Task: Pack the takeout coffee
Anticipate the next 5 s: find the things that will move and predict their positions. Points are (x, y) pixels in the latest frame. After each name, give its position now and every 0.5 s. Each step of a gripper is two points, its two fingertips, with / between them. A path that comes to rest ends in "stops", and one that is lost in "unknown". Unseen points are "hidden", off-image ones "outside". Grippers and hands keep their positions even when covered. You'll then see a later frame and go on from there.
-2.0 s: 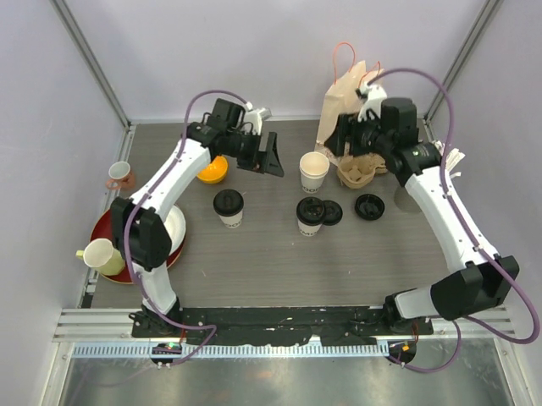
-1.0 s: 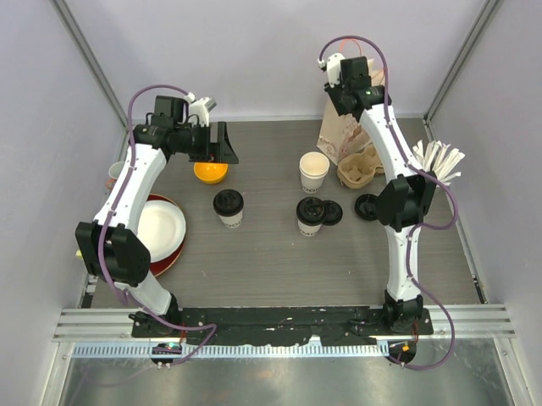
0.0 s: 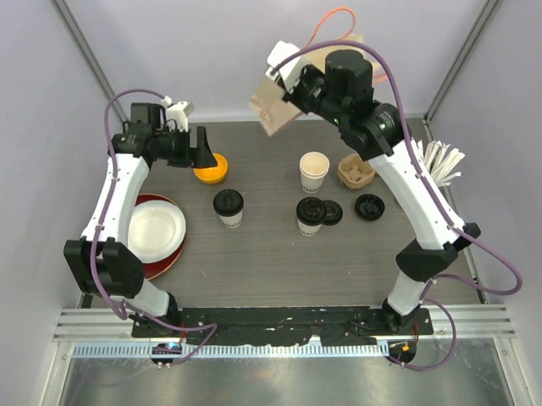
brown paper bag with orange handles: (310, 82) (287, 173) (256, 220) (255, 223) stops
robot's left gripper: (195, 162)/(217, 163) (188, 165)/(210, 167) (184, 166)/(206, 166) (187, 167)/(208, 167) (188, 168)/(209, 167) (188, 168)/(209, 167) (189, 168)/(210, 167) stops
robot's right gripper: (289, 80)/(289, 80) (277, 157)/(277, 157) (249, 213)/(249, 213) (257, 239)/(257, 239) (250, 237)/(250, 237) (247, 249)/(245, 230) (259, 181)/(265, 171) (361, 132)/(372, 131) (367, 157)/(377, 155) (366, 159)/(373, 157) (368, 161)/(369, 161)

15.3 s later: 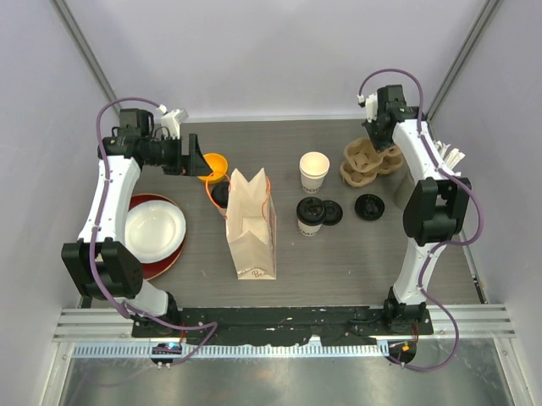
brown pulp cup carrier: (376, 150) (373, 154) (372, 159) (371, 162) (371, 162) (371, 162) (371, 162) (372, 160) (378, 152) (367, 126) (332, 84)
robot's left gripper: (194, 171)/(212, 172) (194, 171)/(213, 172) (194, 171)/(213, 172) (194, 171)/(212, 172) (194, 171)/(212, 173) (194, 172)/(212, 173) (194, 172)/(212, 173) (194, 172)/(213, 173) (194, 172)/(213, 173) (194, 170)/(212, 171) (190, 161)/(209, 163)
robot's right gripper: (380, 150)/(380, 150) (378, 153)/(378, 153) (373, 164)/(378, 162) (350, 158)/(364, 151) (343, 168)/(354, 163) (344, 175)/(350, 172) (344, 174)/(349, 172) (345, 174)/(350, 171) (352, 165)/(352, 165) (376, 132)/(377, 131) (348, 96)/(348, 96)

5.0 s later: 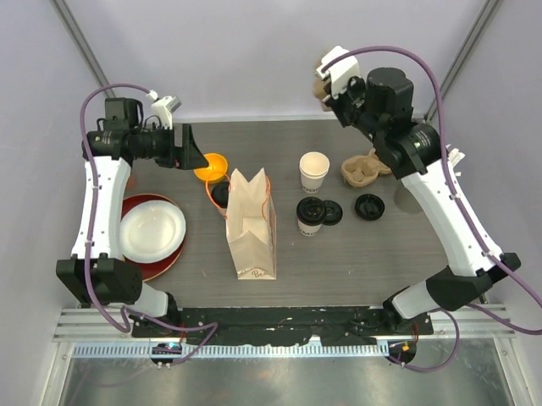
brown pulp cup carrier: (331, 83) (268, 102) (220, 121) (217, 122) (214, 127) (214, 140) (221, 148) (225, 146) (230, 145) (246, 142) (248, 149)
robot's left gripper: (189, 160)/(208, 163) (184, 127)/(206, 128) (190, 111)/(202, 103) (191, 110)/(197, 104) (197, 106)/(197, 106) (210, 116)/(211, 116) (209, 117)/(210, 117) (211, 116)/(212, 116) (220, 122)/(221, 122) (201, 119)/(227, 124) (203, 156)/(221, 158)
robot's right gripper: (335, 93)/(336, 93) (264, 125)/(265, 124) (230, 151)/(230, 151) (223, 159)/(223, 158) (215, 171)/(212, 153) (230, 129)/(241, 96) (220, 167)/(222, 143) (225, 153)/(227, 136) (226, 152)/(227, 142) (244, 137)/(244, 136) (244, 156)/(244, 156)

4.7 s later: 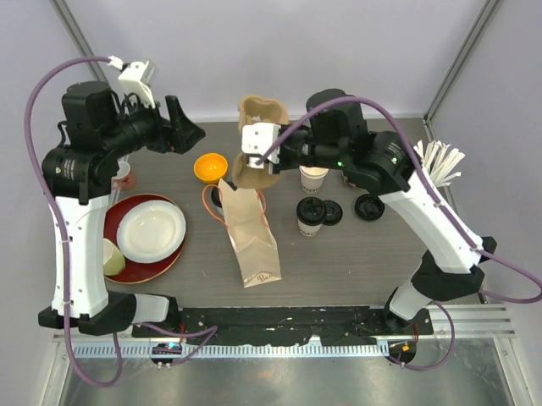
brown pulp cup carrier: (260, 142) (236, 156) (242, 181) (246, 199) (250, 218) (255, 229) (258, 237) (258, 238) (257, 236) (260, 235) (263, 234)
robot's left gripper: (182, 126)/(206, 130) (213, 163)/(229, 166) (225, 176)/(236, 184) (230, 190)/(232, 192) (232, 181)/(233, 182) (240, 180)/(240, 180) (244, 173)/(244, 174) (252, 174)/(252, 174) (252, 172)/(253, 172) (253, 167)/(253, 167) (250, 171)/(250, 172)
robot's right gripper: (255, 144)/(255, 144) (234, 156)/(234, 155) (238, 181)/(238, 181) (244, 192)/(244, 191) (246, 213)/(246, 213) (250, 225)/(250, 224) (254, 230)/(254, 230) (258, 236)/(258, 235) (253, 236)/(253, 235) (260, 233)/(260, 233) (263, 239)/(263, 238)

